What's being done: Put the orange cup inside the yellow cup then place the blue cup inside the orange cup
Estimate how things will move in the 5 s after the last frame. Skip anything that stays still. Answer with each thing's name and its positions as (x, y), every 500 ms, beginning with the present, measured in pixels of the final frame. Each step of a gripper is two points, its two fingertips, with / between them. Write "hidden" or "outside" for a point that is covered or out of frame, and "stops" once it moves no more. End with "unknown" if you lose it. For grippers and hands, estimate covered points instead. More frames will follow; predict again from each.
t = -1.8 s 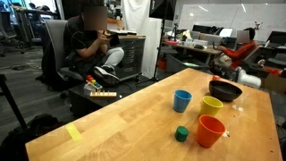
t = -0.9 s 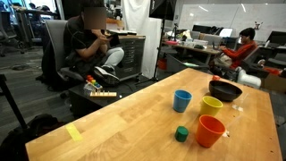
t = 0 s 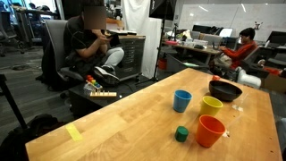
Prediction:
orange cup: (210, 131) (210, 131) (210, 131) (210, 131) (210, 131) (210, 132) (210, 133) (210, 127) (211, 120) (221, 101) (229, 88)
gripper: outside (278, 88)/(265, 96) (234, 97)/(215, 104) (216, 109)/(197, 116) (211, 121)/(192, 128) (210, 131)/(195, 138) (203, 135)/(198, 137) (200, 135)/(199, 135) (202, 123)/(201, 123) (214, 92)/(212, 92) (223, 84)/(222, 84)

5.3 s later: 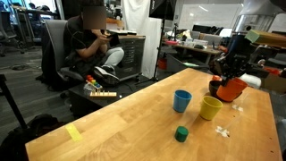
orange cup: (231, 89) (223, 91) (219, 95) (214, 99) (212, 102) (211, 104) stops
gripper: (225, 86)/(223, 86) (217, 88)/(215, 88) (209, 89)/(208, 89) (206, 97)/(205, 97) (205, 99)/(204, 99) (207, 98)/(206, 98) (211, 98)/(202, 98) (211, 95)/(192, 94) (200, 83)/(181, 80) (191, 86)/(172, 83) (182, 93)/(165, 90)

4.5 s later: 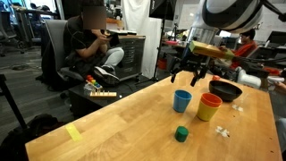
blue cup: (182, 101) (180, 100) (179, 100) (177, 99) (176, 96) (184, 87) (207, 73) (222, 70) (223, 77) (224, 84) (220, 88)
gripper: (191, 86)/(173, 83) (183, 93)/(165, 90) (176, 98)/(164, 97) (170, 98)/(167, 98) (169, 92)/(168, 92) (176, 83)/(175, 83) (204, 62)/(202, 62) (221, 64)/(220, 64) (225, 74)/(223, 74) (218, 78)/(217, 78) (212, 83)/(211, 82)

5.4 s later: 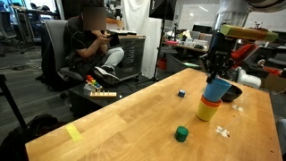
blue cup: (216, 90) (216, 91) (217, 91) (217, 92) (216, 96) (213, 100) stops
gripper: (210, 83)/(209, 83) (210, 85)/(209, 85) (211, 84)/(210, 84) (212, 85)/(211, 85) (211, 90)/(209, 90) (211, 95)/(206, 94) (215, 94)/(199, 93) (217, 88)/(197, 87) (226, 91)/(210, 96) (242, 94)/(235, 104) (243, 95)/(237, 105)

